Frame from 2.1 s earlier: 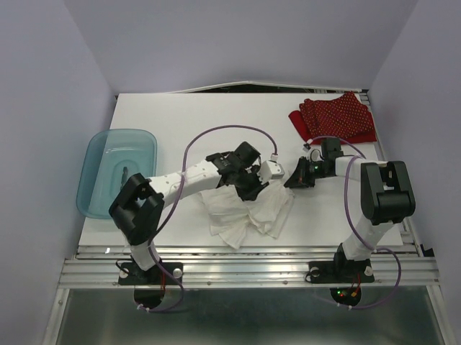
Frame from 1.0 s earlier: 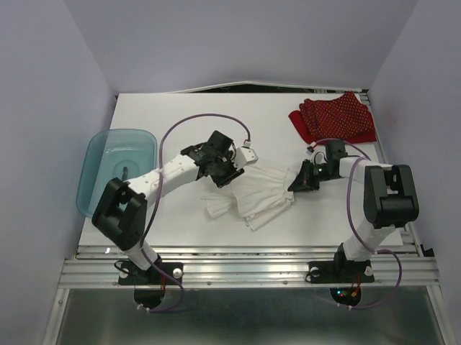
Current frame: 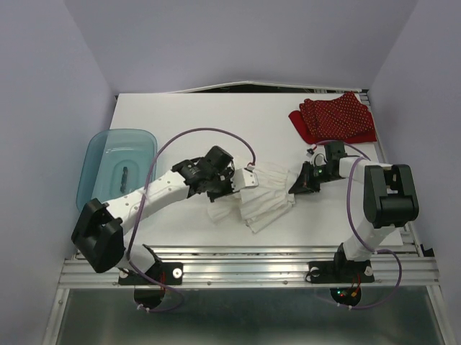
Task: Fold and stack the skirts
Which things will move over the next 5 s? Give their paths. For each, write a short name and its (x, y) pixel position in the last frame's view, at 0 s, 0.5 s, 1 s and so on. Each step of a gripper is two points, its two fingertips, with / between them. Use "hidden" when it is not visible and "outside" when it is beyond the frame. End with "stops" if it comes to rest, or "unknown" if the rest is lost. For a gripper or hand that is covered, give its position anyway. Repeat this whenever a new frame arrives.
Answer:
white skirt: (254, 193) (254, 193) (254, 197) (258, 196) (263, 192) (271, 185) (270, 184) (267, 186) (263, 191) (260, 192) (256, 188)
robot's left gripper: (224, 193)/(224, 193) (214, 211)/(215, 221) (233, 164)/(237, 171) (258, 185)/(259, 187) (259, 188)/(262, 191) (229, 179)/(233, 181) (237, 189)/(239, 190) (239, 189)/(241, 189) (240, 189)/(242, 189) (239, 189)/(242, 190) (210, 180)/(217, 181)
robot's right gripper: (290, 193)/(290, 193) (291, 194)/(291, 194) (295, 194)/(295, 194) (298, 188)/(298, 188) (301, 178)/(301, 178) (306, 166)/(306, 166) (293, 168)/(293, 168) (273, 166)/(273, 166) (256, 180)/(256, 180) (242, 184)/(247, 183) (243, 172)/(250, 177)

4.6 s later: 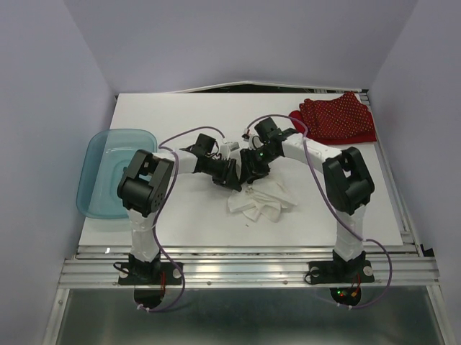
white skirt: (259, 193) (255, 187) (252, 183) (248, 179) (244, 168) (237, 182) (235, 190) (235, 191) (233, 195) (231, 201) (231, 202)
robot's left gripper: (236, 188)/(241, 189) (214, 178)/(220, 180) (245, 177)/(249, 179) (242, 176)/(246, 176) (234, 176)/(238, 177) (220, 178)/(227, 182) (215, 157)/(225, 172) (223, 161)/(234, 172) (233, 169)/(233, 169) (227, 166)/(232, 171) (214, 183)/(222, 188)
robot's right gripper: (241, 183)/(248, 182) (241, 173)/(247, 178) (237, 161)/(238, 163) (246, 148)/(247, 150) (251, 134)/(255, 135) (259, 169)/(261, 170) (264, 172)/(267, 172) (255, 148)/(259, 147) (243, 166)/(246, 165) (241, 172)/(244, 171) (241, 172)/(244, 172)

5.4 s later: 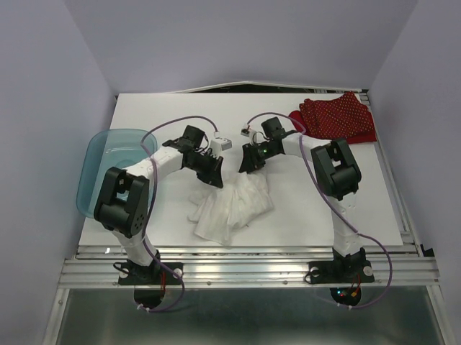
white skirt: (231, 203) (227, 192) (224, 192) (227, 188) (231, 189) (229, 193) (228, 193) (231, 193) (232, 186) (232, 180) (230, 177)
robot's left gripper: (223, 186)/(223, 186) (226, 163)/(226, 163) (227, 174)/(227, 174) (229, 171)/(229, 171) (231, 171)/(231, 171) (231, 171)/(231, 171) (224, 155)/(231, 158) (230, 189)/(231, 189) (225, 178)/(232, 179) (242, 172)/(249, 187) (243, 189)/(245, 207)
robot's right gripper: (240, 176)/(242, 175) (240, 180)/(241, 179) (240, 180)/(242, 179) (269, 150)/(280, 146) (237, 170)/(245, 175) (236, 196)/(240, 201) (237, 192)/(241, 196) (237, 188)/(242, 191) (244, 181)/(249, 185) (270, 168)/(282, 177) (273, 179)/(285, 192)

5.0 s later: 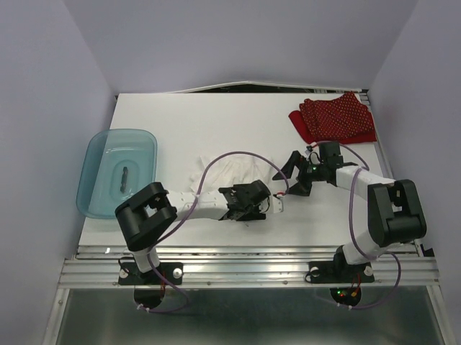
white skirt: (230, 177) (229, 174) (229, 171) (230, 166) (236, 170) (240, 172) (241, 171) (242, 170) (248, 172) (251, 175) (252, 176)
robot's left gripper: (243, 190)/(244, 209) (241, 183)/(242, 201) (239, 183)/(240, 202) (238, 180)/(238, 181) (245, 178)/(246, 179) (247, 179)/(247, 180) (249, 178)/(250, 179) (250, 178)/(250, 179) (250, 177)/(250, 178) stops
robot's right gripper: (273, 178)/(285, 191) (272, 181)/(284, 194) (272, 182)/(283, 195) (272, 177)/(283, 189) (255, 168)/(265, 181) (271, 161)/(280, 175) (257, 162)/(266, 173) (257, 169)/(271, 178) (260, 176)/(276, 183) (263, 171)/(281, 178) (266, 183)/(284, 192)

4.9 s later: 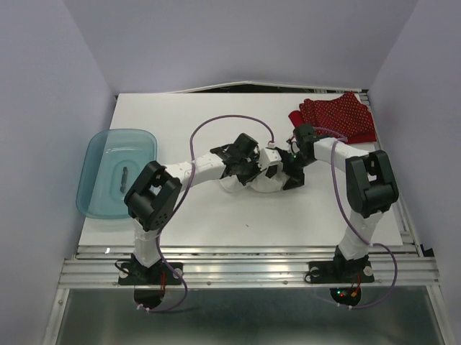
white skirt: (252, 175) (249, 177) (246, 180) (246, 182) (265, 159) (293, 125) (308, 104) (330, 98) (331, 117) (332, 117) (334, 114)
robot's left gripper: (253, 178)/(253, 179) (255, 180)/(255, 181) (261, 182)/(262, 183) (263, 182)/(263, 183) (240, 142)/(246, 150) (225, 155)/(232, 161) (225, 154)/(231, 161) (225, 155)/(231, 162) (224, 159)/(230, 166) stops
robot's right gripper: (267, 181)/(285, 189) (263, 172)/(278, 183) (262, 160)/(276, 170) (265, 168)/(267, 169) (283, 143)/(284, 143) (306, 107)/(307, 107) (323, 89)/(324, 89) (347, 83)/(348, 83) (346, 113)/(347, 113) (348, 105)/(363, 108) (356, 94)/(375, 99)

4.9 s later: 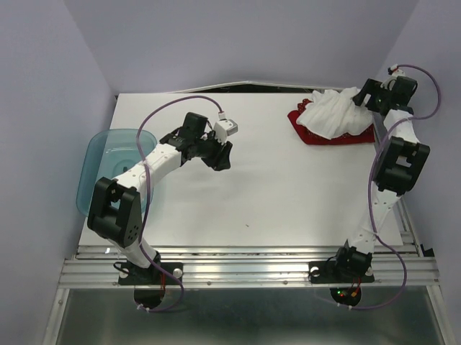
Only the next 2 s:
robot's left gripper: (224, 160)/(230, 166) (224, 159)/(231, 165) (222, 156)/(228, 162) (211, 148)/(225, 158) (186, 119)/(205, 129)
robot's right gripper: (355, 98)/(372, 103) (357, 86)/(370, 87) (348, 94)/(352, 95) (340, 94)/(355, 99) (348, 74)/(370, 74)

